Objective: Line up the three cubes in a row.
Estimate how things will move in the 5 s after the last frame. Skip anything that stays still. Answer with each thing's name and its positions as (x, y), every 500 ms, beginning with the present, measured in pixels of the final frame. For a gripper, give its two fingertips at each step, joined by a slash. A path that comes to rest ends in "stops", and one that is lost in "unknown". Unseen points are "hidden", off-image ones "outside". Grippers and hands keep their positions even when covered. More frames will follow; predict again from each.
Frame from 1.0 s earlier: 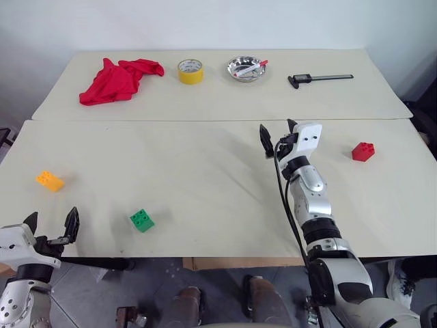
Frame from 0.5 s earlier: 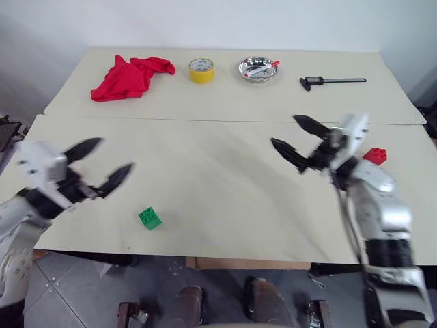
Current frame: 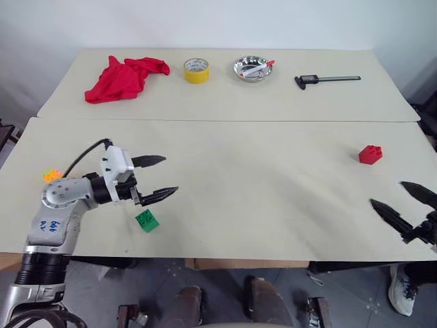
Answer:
red cube: (370, 154) (371, 154) (357, 156) (281, 172) (267, 194) (261, 199) (263, 199) stops
green cube: (147, 221) (147, 220) (147, 221) (145, 221) (146, 221) (143, 223) (147, 217) (152, 211) (149, 208) (149, 206) (149, 203)
left gripper: (167, 159)/(179, 187) (171, 156)/(184, 186) (168, 158)/(181, 188) (156, 161)/(171, 189) (119, 178)/(139, 203) (72, 200)/(97, 220) (116, 194)/(131, 208) (159, 188)/(166, 196) (188, 184)/(189, 189) (168, 189)/(174, 196) (148, 194)/(159, 202)
right gripper: (370, 199)/(399, 182) (372, 145)/(406, 140) (346, 153)/(367, 150) (279, 176)/(282, 161) (263, 201)/(262, 174) (259, 210)/(253, 169) (272, 215)/(266, 175) (285, 220)/(279, 180) (292, 224)/(288, 185) (282, 222)/(278, 182) (272, 220)/(268, 179)

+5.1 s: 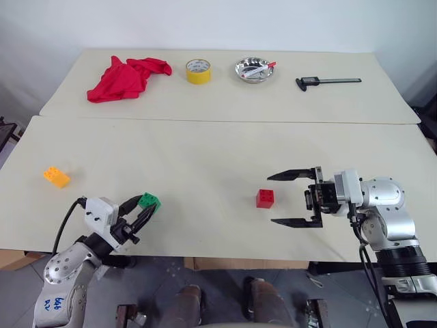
green cube: (149, 203) (175, 200) (209, 196) (226, 195) (231, 195) (228, 195) stops
yellow-orange cube: (57, 177) (57, 178) (56, 179) (50, 182) (59, 176) (54, 178) hidden (50, 175) (102, 179) (185, 195) (190, 195)
left gripper: (144, 195)/(156, 204) (171, 188)/(178, 202) (206, 180)/(208, 200) (185, 173)/(191, 196) (53, 231)/(82, 227) (18, 210)/(56, 196) (30, 169)/(55, 156) (38, 174)/(50, 163) (98, 176)/(105, 177) (189, 184)/(190, 200) (194, 185)/(194, 200)
right gripper: (270, 220)/(266, 178) (279, 223)/(277, 182) (290, 226)/(291, 187) (282, 221)/(284, 181) (254, 213)/(251, 170) (244, 211)/(238, 168) (243, 213)/(237, 171) (243, 211)/(239, 170) (259, 212)/(258, 172) (285, 218)/(289, 180) (287, 223)/(293, 184)

